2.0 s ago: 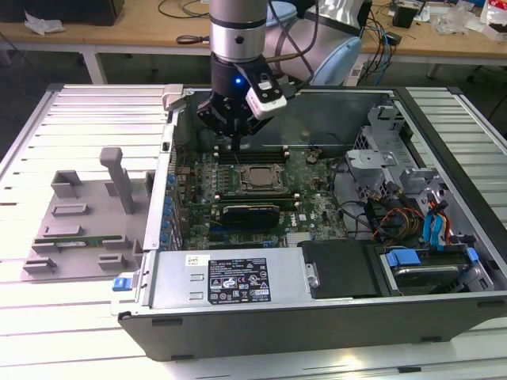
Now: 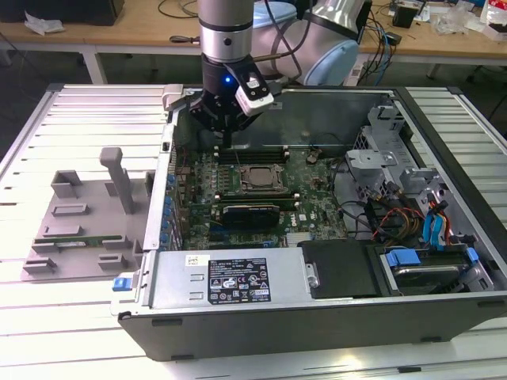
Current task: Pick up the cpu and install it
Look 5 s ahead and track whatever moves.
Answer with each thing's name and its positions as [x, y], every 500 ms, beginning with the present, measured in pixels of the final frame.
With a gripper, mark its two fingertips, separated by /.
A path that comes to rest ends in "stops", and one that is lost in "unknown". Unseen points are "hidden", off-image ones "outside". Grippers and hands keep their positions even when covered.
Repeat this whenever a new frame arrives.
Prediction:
thin metal CPU socket lever: [237, 159] [248, 158] [256, 158] stops
gripper: [227, 146]/[227, 146] [231, 146]/[231, 146] [249, 147]/[248, 147] [250, 147]/[249, 147] [251, 149]/[251, 149] [251, 152]/[251, 152] [251, 154]/[251, 154] [251, 153]/[250, 153] [253, 156]/[253, 156] [257, 158]/[257, 158] [260, 161]/[260, 161]

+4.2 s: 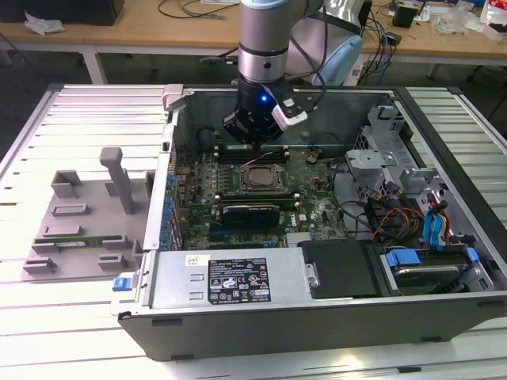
gripper: [255, 157]/[255, 157] [259, 160]/[258, 160] [261, 161]/[261, 161] [263, 163]/[262, 163] [264, 164]/[264, 164] [266, 164]/[265, 164] [266, 163]/[266, 163] [267, 164]/[266, 164] [267, 168]/[267, 168] stops

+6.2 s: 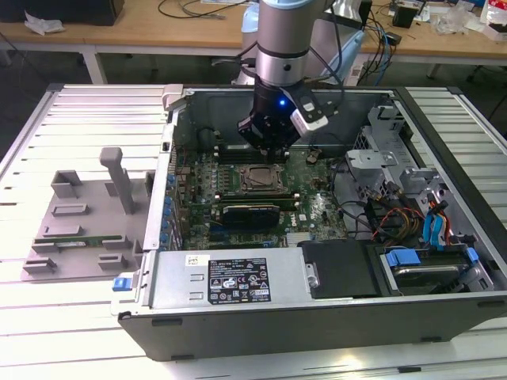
gripper: [269, 163]/[269, 163] [269, 160]/[269, 160] [270, 156]/[270, 156] [270, 153]/[270, 153] [271, 151]/[270, 151] [271, 148]/[271, 148] [271, 144]/[271, 144] [271, 144]/[271, 144] [271, 144]/[271, 144] [272, 146]/[272, 146] [273, 153]/[273, 153]

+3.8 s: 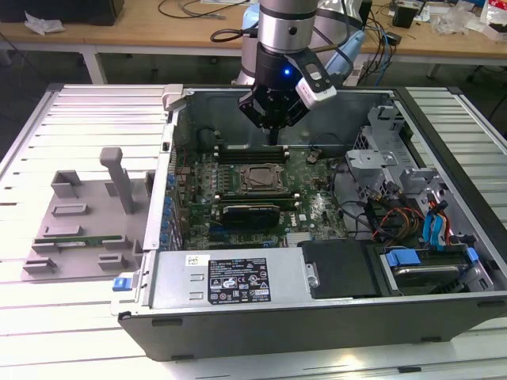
gripper: [271, 144]/[271, 144] [272, 145]/[271, 145] [273, 150]/[272, 150] [274, 155]/[273, 155] [274, 158]/[274, 158] [275, 165]/[275, 165] [274, 166]/[274, 166] [273, 173]/[273, 173] [273, 177]/[272, 177] [272, 180]/[272, 180] [271, 183]/[271, 183]

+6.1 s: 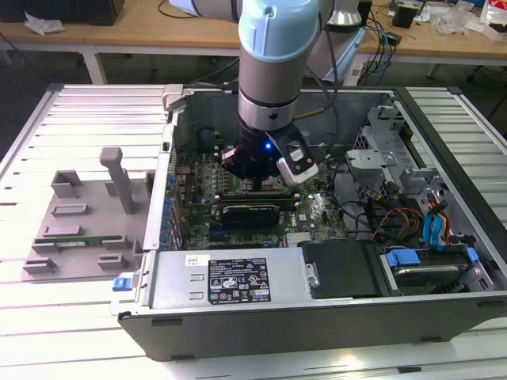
thin metal CPU socket lever: [261, 184] [261, 184] [261, 184] hidden hidden hidden hidden [261, 184] [264, 182] [268, 181] [272, 180]
gripper: [257, 187]/[257, 187] [251, 191]/[250, 191] [244, 193]/[244, 193] [238, 194]/[238, 194] [237, 193]/[236, 193] [236, 192]/[236, 192] [236, 191]/[235, 191] [236, 188]/[236, 188] [248, 187]/[247, 187] [257, 185]/[257, 185] [264, 182]/[264, 182]

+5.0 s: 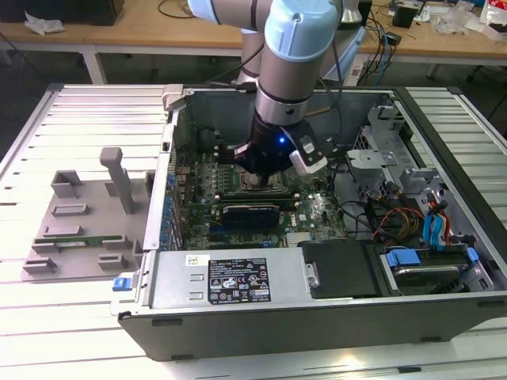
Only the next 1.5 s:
gripper: [264, 182]/[264, 182] [270, 178]/[270, 178] [273, 172]/[272, 172] [273, 172]/[272, 172]

